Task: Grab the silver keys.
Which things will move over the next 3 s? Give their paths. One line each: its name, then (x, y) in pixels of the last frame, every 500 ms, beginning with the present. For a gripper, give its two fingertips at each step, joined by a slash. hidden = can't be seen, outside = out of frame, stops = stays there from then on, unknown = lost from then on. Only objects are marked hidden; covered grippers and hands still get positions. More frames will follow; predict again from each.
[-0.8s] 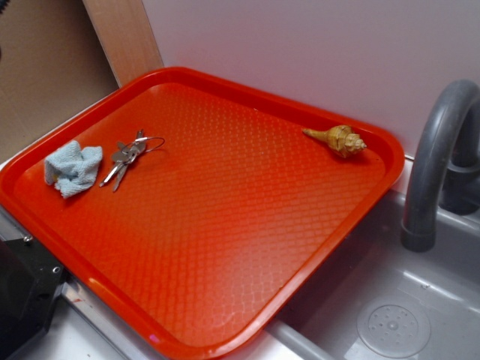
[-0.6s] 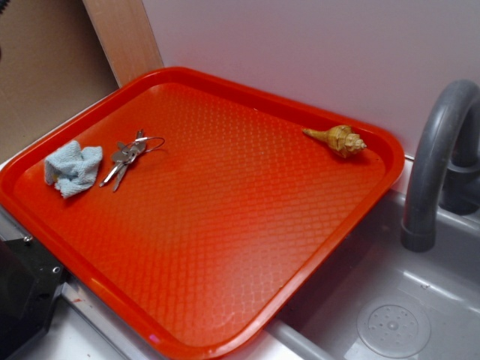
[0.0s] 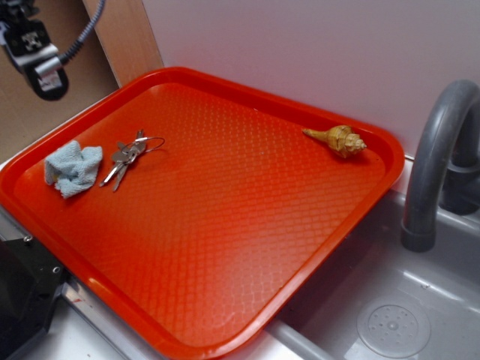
silver keys on wire ring: (129, 156) (129, 156) (129, 156) (129, 156) (130, 157) (121, 146) (105, 126)
robot's right gripper: (37, 70)/(56, 88) (83, 110)/(96, 145) (118, 116)/(127, 152) (158, 131)/(166, 165) (159, 138)/(166, 157) (156, 146)/(160, 155) (120, 129)/(125, 136)

